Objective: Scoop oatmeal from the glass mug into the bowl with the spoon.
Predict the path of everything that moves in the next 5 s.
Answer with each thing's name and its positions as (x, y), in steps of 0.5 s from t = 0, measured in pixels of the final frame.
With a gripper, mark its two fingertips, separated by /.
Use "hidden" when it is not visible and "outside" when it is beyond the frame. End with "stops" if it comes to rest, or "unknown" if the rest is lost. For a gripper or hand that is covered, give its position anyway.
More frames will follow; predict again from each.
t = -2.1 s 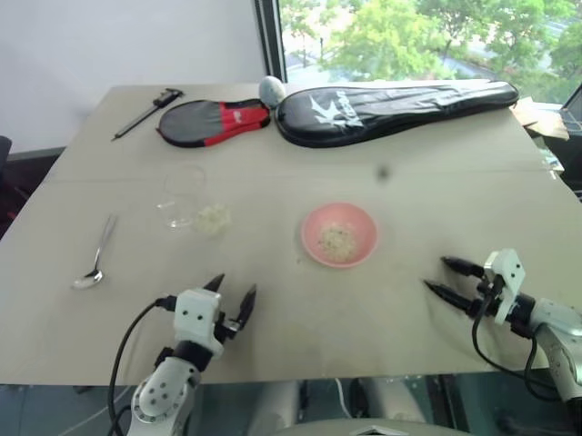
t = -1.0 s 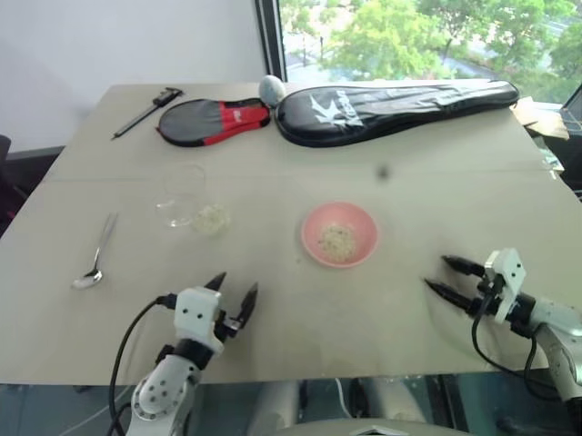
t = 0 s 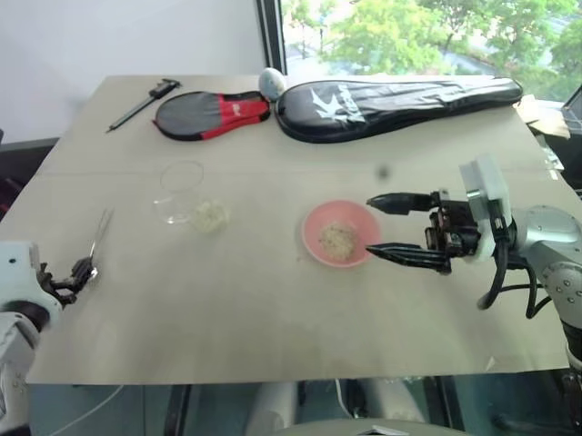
metal spoon: (92, 254) (92, 254) (149, 227) (216, 192) (284, 157) (293, 157) (292, 158) (291, 157) (330, 151) (366, 156) (375, 159)
clear glass mug: (193, 198) (193, 198) (190, 198) (187, 198) stops
left gripper: (44, 263)/(93, 257) (67, 254)/(102, 254) (141, 229)/(154, 230) (209, 197)/(217, 199) (278, 164)/(280, 169) (289, 166)/(291, 171) (290, 168)/(292, 172) (276, 158)/(289, 176) (188, 119)/(228, 149) (69, 185)/(127, 190) (62, 229)/(114, 224)
right gripper: (366, 202)/(366, 248) (365, 196)/(361, 242) (343, 164)/(335, 197) (315, 124)/(303, 143) (287, 84)/(271, 88) (291, 90)/(280, 94) (289, 100)/(286, 103) (292, 99)/(288, 102) (343, 99)/(340, 102) (386, 112)/(383, 116) (396, 118)/(393, 121)

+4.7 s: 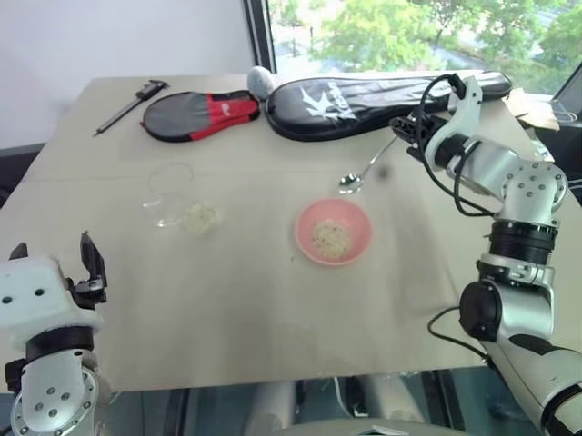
metal spoon: (374, 161) (376, 157) (385, 150) (391, 146) (355, 118) (320, 117) (315, 142) (313, 150) (310, 157) (318, 151) (328, 144)
clear glass mug: (184, 199) (184, 199) (188, 196) (195, 196) (234, 189) (277, 182) (291, 181) (292, 184) stops
left gripper: (24, 243)/(85, 232) (87, 221)/(133, 219) (124, 204)/(164, 208) (153, 186)/(173, 189) (201, 172)/(207, 172) (250, 163)/(255, 165) (268, 161)/(273, 163) stops
right gripper: (393, 120)/(390, 124) (397, 116)/(395, 120) (408, 108)/(406, 112) (416, 103)/(413, 107) (377, 65)/(374, 68) (333, 62)/(330, 64) (317, 95)/(313, 97) (316, 106)/(312, 109) (315, 118)/(311, 120) (334, 110)/(330, 113) (352, 104)/(349, 107)

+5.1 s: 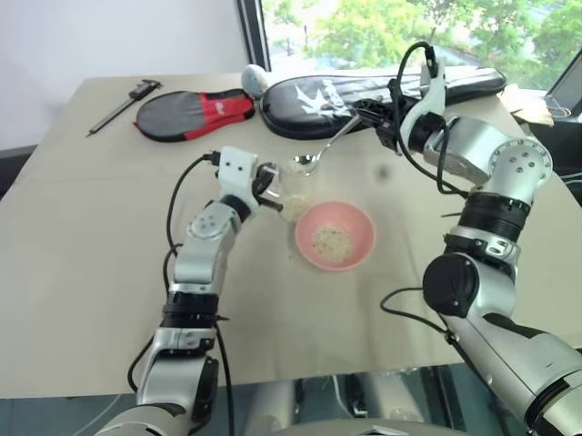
metal spoon: (330, 143) (334, 140) (338, 134) (347, 147) (367, 183) (363, 191) (362, 157) (335, 136) (309, 165) (288, 188) (287, 189)
clear glass mug: (293, 187) (293, 187) (292, 187) (287, 186) (278, 187) (272, 189) (271, 189) (274, 190) (277, 192) stops
left gripper: (270, 163)/(276, 166) (270, 163)/(276, 166) (268, 163)/(274, 166) (264, 163)/(270, 165) (254, 165)/(260, 167) (247, 169)/(252, 172) (246, 171)/(251, 174) (244, 172)/(255, 178) (240, 173)/(259, 183) (237, 173)/(263, 188) (225, 216)/(253, 227)
right gripper: (356, 102)/(352, 104) (360, 105)/(356, 108) (364, 97)/(360, 100) (374, 108)/(371, 111) (387, 141)/(384, 143) (361, 156)/(358, 160) (363, 120)/(360, 123) (351, 70)/(345, 73) (325, 79)/(315, 81) (306, 84)/(294, 86) (377, 158)/(359, 171)

